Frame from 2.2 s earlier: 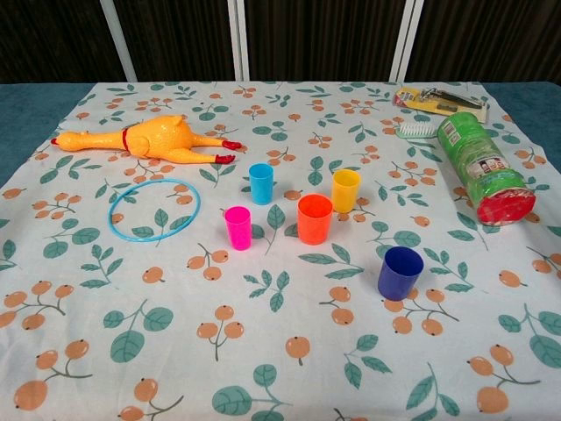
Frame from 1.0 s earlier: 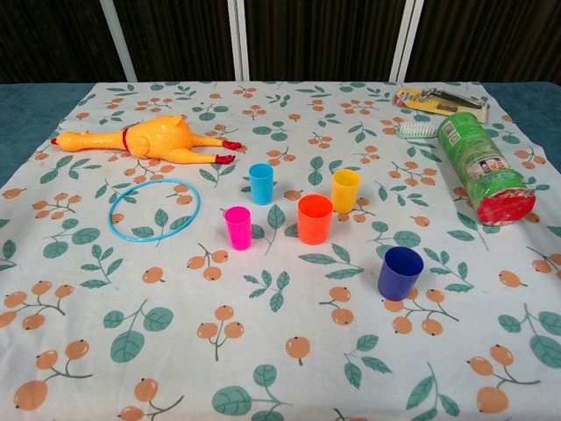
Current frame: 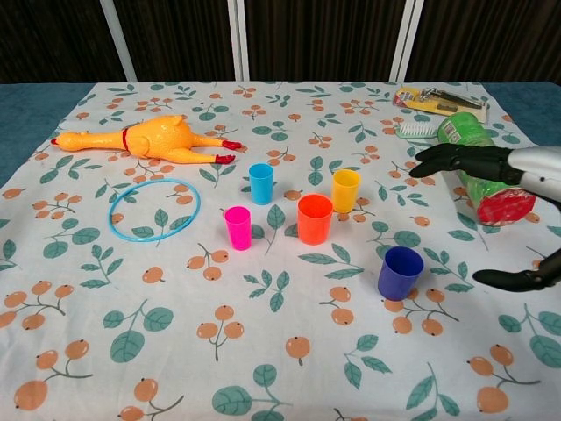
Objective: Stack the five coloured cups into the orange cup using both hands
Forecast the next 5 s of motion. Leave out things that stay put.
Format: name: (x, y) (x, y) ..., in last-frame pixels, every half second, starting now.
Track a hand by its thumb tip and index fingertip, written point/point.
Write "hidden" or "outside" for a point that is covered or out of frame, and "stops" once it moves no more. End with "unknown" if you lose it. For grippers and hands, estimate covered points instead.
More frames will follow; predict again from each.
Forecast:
dark blue cup: (401, 273) (401, 273) (401, 273) (401, 273) (401, 275) (401, 272) (391, 237) (361, 188) (330, 183) (317, 195) (314, 209)
right robot hand: (474, 276)/(411, 174) (440, 282)/(388, 206) (433, 288)/(391, 230) (428, 290)/(393, 242) (419, 289)/(393, 250) (414, 283)/(392, 248) (404, 246)/(384, 212) (373, 194)/(354, 162) (341, 188)/(325, 158) (327, 200)/(310, 171) (330, 207)/(309, 174)

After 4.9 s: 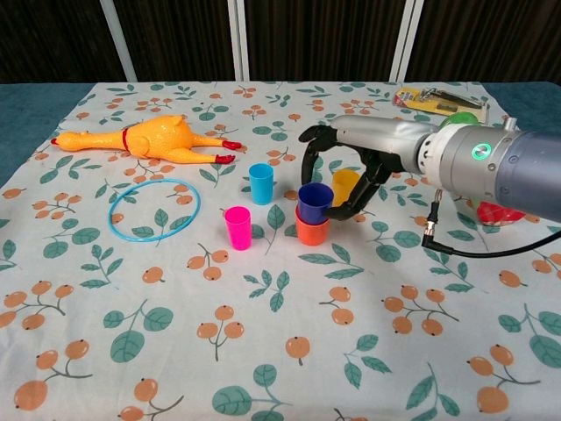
dark blue cup: (315, 207) (314, 218) stops
yellow cup: (345, 190) (345, 190) (345, 190) (347, 192) (342, 189) (328, 158) (312, 179) (324, 187) (324, 198) (314, 216) (314, 216)
right robot hand: (325, 213)/(306, 184) (348, 184)/(322, 132) (357, 196)/(337, 165) (356, 199)/(344, 172) (347, 195)/(339, 169) (336, 165)/(324, 135) (323, 188)/(306, 155) (333, 196)/(318, 165) (332, 207)/(317, 178) (352, 188)/(315, 114) (540, 145)/(515, 34)

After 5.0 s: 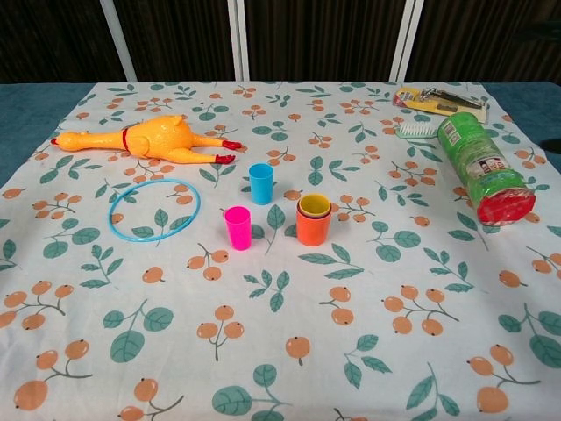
light blue cup: (261, 183) (261, 183) (261, 183) (261, 183) (261, 183) (261, 183) (261, 183) (264, 182) (296, 155) (316, 167) (316, 183)
left robot hand: outside (0, 132)/(17, 49) (192, 156)/(226, 99) (257, 178)/(284, 133) (252, 189)/(274, 153) (251, 191)/(267, 162) (258, 186)/(271, 165) (260, 184)/(273, 163) (292, 158)/(306, 134) (310, 169)/(327, 145) (311, 185)/(327, 162)

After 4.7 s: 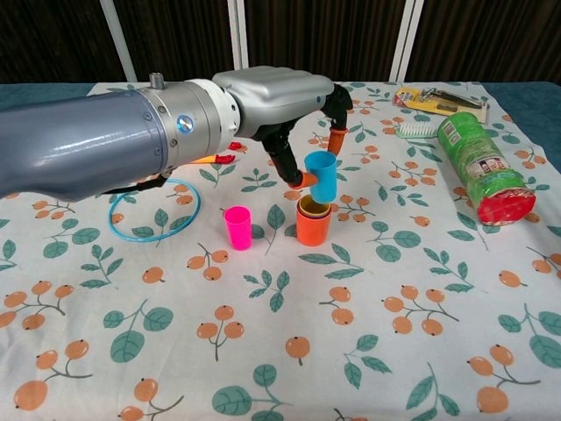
light blue cup: (322, 177) (313, 187) (313, 202) (314, 215) stops
pink cup: (238, 228) (238, 228) (238, 228) (238, 228) (238, 228) (238, 228) (238, 228) (241, 228) (251, 215) (301, 160) (320, 164)
left robot hand: (316, 179)/(332, 155) (308, 189)/(324, 166) (266, 188)/(296, 150) (223, 196)/(263, 147) (189, 232)/(227, 191) (216, 230)/(244, 200) (226, 230)/(251, 204) (231, 229)/(253, 206) (243, 215)/(261, 195) (291, 160)/(309, 135) (313, 163)/(328, 140)

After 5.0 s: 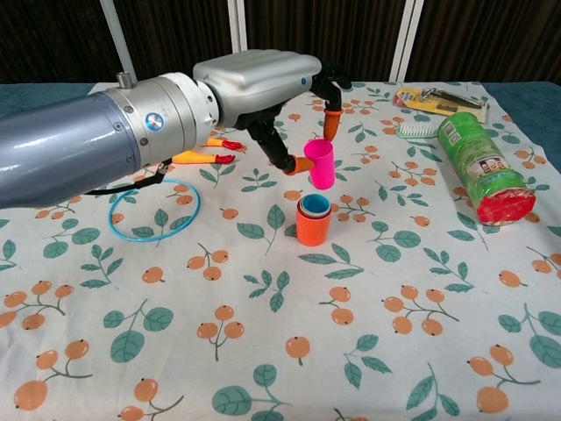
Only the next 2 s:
pink cup: (320, 164) (318, 181) (316, 203) (314, 214) (314, 214)
left robot hand: (313, 163)/(328, 140) (312, 181)/(327, 159) (297, 194)/(328, 157) (250, 164)/(292, 95) outside

